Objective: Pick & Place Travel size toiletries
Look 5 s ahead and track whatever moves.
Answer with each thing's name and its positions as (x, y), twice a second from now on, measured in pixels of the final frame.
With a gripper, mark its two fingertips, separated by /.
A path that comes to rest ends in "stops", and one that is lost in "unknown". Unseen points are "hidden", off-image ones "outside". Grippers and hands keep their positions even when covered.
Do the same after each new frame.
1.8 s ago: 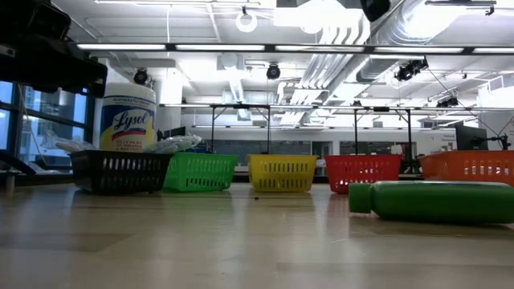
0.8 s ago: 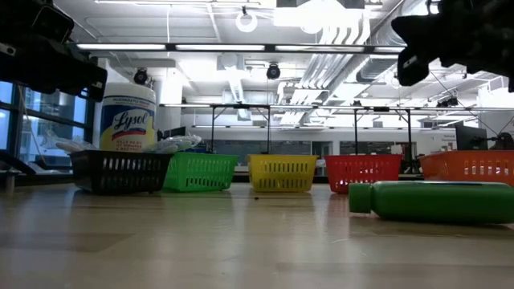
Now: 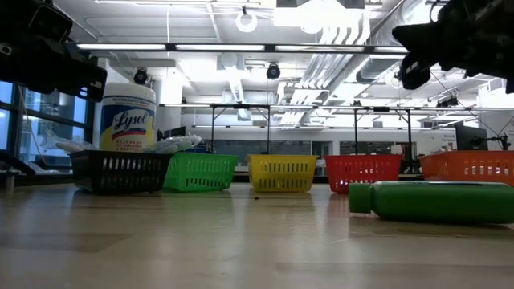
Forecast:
robot's left gripper: (99, 82)/(99, 82) (99, 83)/(99, 83) (104, 85)/(104, 85) (108, 85)/(108, 85) (133, 74)/(133, 74) (190, 72)/(179, 64) (268, 99)/(249, 84) (358, 111)/(342, 85) (413, 160)/(417, 154) (407, 190)/(420, 203) (407, 211)/(416, 229)
robot's right gripper: (392, 30)/(392, 31) (410, 19)/(410, 20) (423, 32)/(423, 32) (423, 45)/(423, 45) (423, 47)/(423, 47) (423, 55)/(423, 55) (419, 58)/(419, 58) (419, 60)/(419, 60) stops

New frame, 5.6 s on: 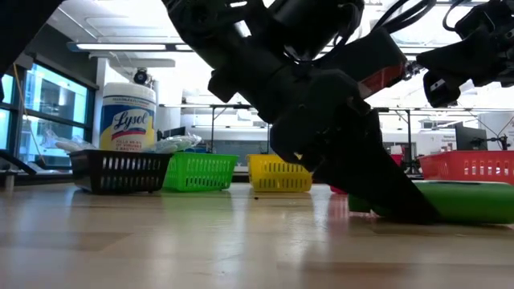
green bottle: (435, 201) (408, 139) (321, 33) (184, 10) (131, 27) (121, 40) (121, 48) (130, 49) (135, 34) (140, 27) (158, 28)
robot's left gripper: (405, 221)/(407, 232) (392, 211)/(385, 217) (341, 51)/(332, 43) (209, 11)/outside (148, 26)/(133, 16) (136, 50)/(122, 43) (136, 52)/(122, 44) (143, 58)/(133, 53) (151, 32)/(143, 25) (151, 32)/(143, 25) (160, 30)/(155, 23)

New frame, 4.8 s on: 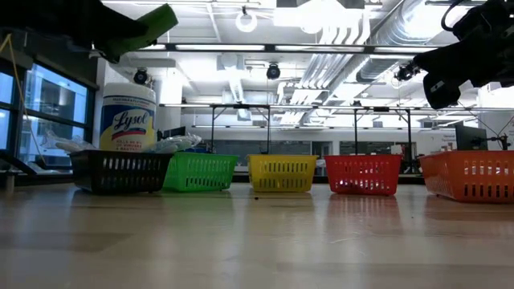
green bottle: (143, 31) (181, 24) (244, 71) (270, 107) (277, 135) (276, 150) (276, 157) (277, 163) (277, 167) stops
robot's left gripper: (154, 37)/(147, 30) (182, 31)/(181, 25) (242, 76)/(241, 75) (269, 107)/(262, 109) (276, 136)/(265, 142) (277, 145)/(264, 152) (278, 158)/(262, 166) (280, 155)/(259, 165) (278, 120)/(257, 130) (215, 22)/(215, 22) outside
robot's right gripper: (416, 63)/(416, 63) (415, 63)/(415, 63) (415, 63)/(415, 63) (409, 65)/(409, 65) (405, 67)/(405, 67) (405, 67)/(405, 67) (405, 67)/(405, 67) (405, 67)/(405, 67) (405, 68)/(405, 68) (411, 64)/(411, 64) (421, 57)/(421, 57)

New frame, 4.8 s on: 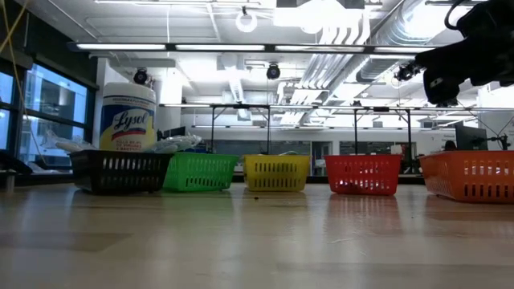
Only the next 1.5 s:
robot's left gripper: outside (144, 28)/(144, 28) (121, 73)/(121, 73) (123, 78)/(123, 78)
robot's right gripper: (417, 61)/(417, 61) (418, 56)/(418, 56) (418, 47)/(418, 47) (418, 48)/(418, 48)

